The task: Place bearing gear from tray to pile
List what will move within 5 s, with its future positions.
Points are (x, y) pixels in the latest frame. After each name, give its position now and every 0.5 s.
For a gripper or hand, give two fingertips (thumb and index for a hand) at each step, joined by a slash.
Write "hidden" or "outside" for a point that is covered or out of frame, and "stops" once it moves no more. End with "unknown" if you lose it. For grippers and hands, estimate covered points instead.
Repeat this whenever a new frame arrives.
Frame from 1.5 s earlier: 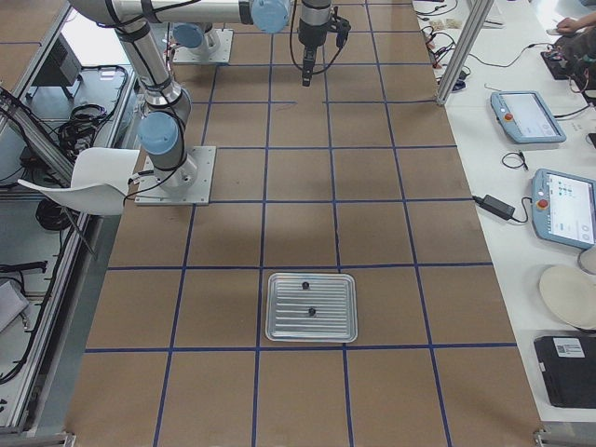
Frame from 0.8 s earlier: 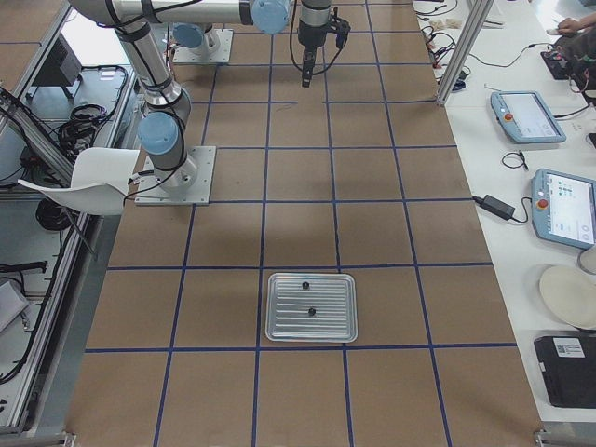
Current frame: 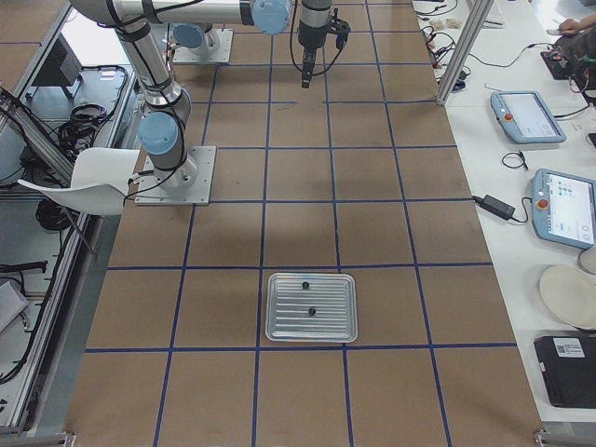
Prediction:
person's hand: (562, 32)/(559, 29) (562, 30)/(558, 28) (561, 28)/(557, 27) (559, 28)/(554, 27) (556, 30)/(550, 28) (553, 32)/(546, 30) (552, 32)/(544, 29) (552, 32)/(543, 28) (551, 31)/(543, 27) (553, 31)/(545, 27) (555, 30)/(549, 28)
robot's right gripper: (308, 68)/(305, 87) (308, 69)/(305, 87) (310, 71)/(306, 90) (318, 104)/(311, 124) (312, 159)/(303, 183) (316, 223)/(311, 251) (318, 263)/(314, 292) (318, 282)/(313, 311) (314, 295)/(310, 319) (317, 302)/(313, 325) (315, 303)/(311, 322)

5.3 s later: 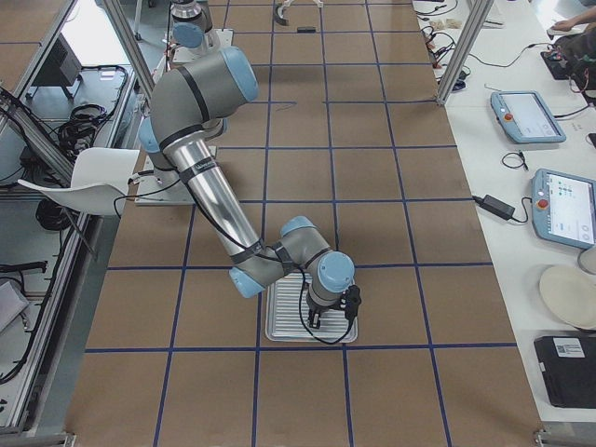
small black bearing gear: hidden (310, 318) (324, 284) (348, 226) (349, 163) (340, 112) hidden hidden hidden hidden hidden
person's hand: (557, 30)/(551, 28) (560, 29)/(555, 27) (562, 29)/(557, 27) (564, 29)/(558, 27) (567, 29)/(562, 27) (571, 29)/(566, 27) stops
robot's left gripper: outside outside outside outside outside outside outside outside outside (315, 13)/(314, 26) (310, 56)/(309, 70)
robot's right gripper: (314, 303)/(311, 321) (310, 304)/(309, 313) (312, 296)/(311, 303) (348, 222)/(347, 229) (356, 142)/(355, 147) (334, 96)/(332, 101) (313, 86)/(311, 90) (303, 85)/(301, 89) (320, 82)/(311, 97) (338, 97)/(328, 115) (340, 134)/(332, 156)

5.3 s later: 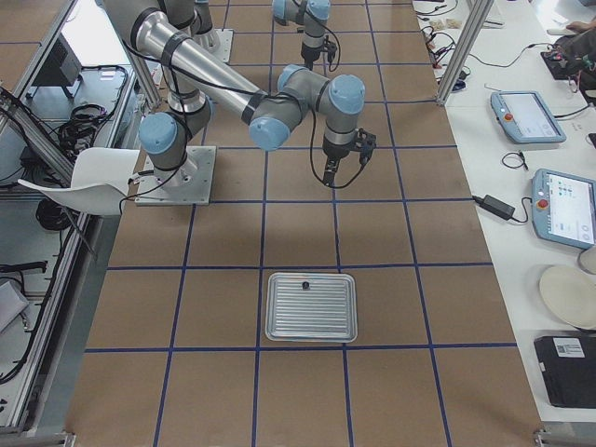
small black bearing gear: hidden hidden hidden (312, 80) (322, 54) (320, 21) stops
robot's left gripper: (306, 70)/(305, 84) (304, 79)/(303, 92) (303, 85)/(302, 91) (307, 83)/(307, 86) (326, 51)/(326, 54) (320, 18)/(319, 21) (315, 13)/(314, 16) (315, 14)/(314, 17) (318, 0)/(315, 12) outside/(324, 1) outside
robot's right gripper: (335, 159)/(328, 182) (320, 198)/(313, 223) (313, 237)/(307, 265) (317, 269)/(315, 295) (314, 275)/(312, 297) (309, 273)/(307, 293) (307, 274)/(305, 292) (307, 277)/(305, 293) (306, 278)/(304, 291) (302, 282)/(301, 289) (312, 267)/(311, 274)

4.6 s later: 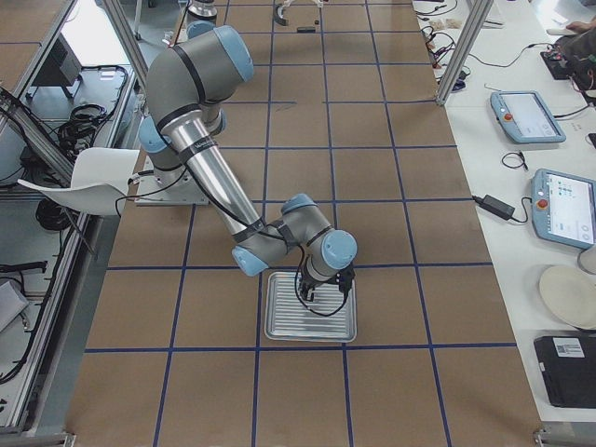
small black bearing gear: hidden hidden (341, 208) (345, 156) hidden hidden hidden (300, 88) stops
robot's left gripper: outside outside outside outside outside outside outside outside/(324, 1) (307, 33)/(308, 46) (297, 70)/(298, 84) (296, 81)/(297, 92)
robot's right gripper: (303, 282)/(302, 289) (319, 255)/(319, 262) (344, 185)/(343, 191) (340, 121)/(337, 125) (316, 91)/(313, 95) (304, 84)/(301, 88) (302, 82)/(298, 88) (327, 81)/(316, 97) (335, 99)/(327, 118) (323, 89)/(316, 109) (317, 83)/(312, 102)

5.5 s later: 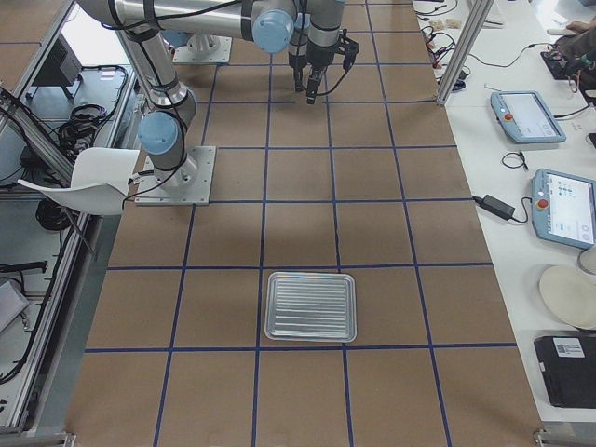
robot's left gripper: (298, 86)/(298, 90) (303, 80)/(304, 83) (317, 46)/(317, 50) (311, 20)/(311, 23) (310, 8)/(309, 11) (310, 7)/(309, 10) (309, 6)/(308, 10) outside/(308, 8) outside outside outside
robot's right gripper: (316, 83)/(310, 102) (316, 80)/(311, 99) (312, 68)/(311, 86) (309, 64)/(310, 83) (308, 64)/(310, 84) (308, 66)/(309, 85) stops

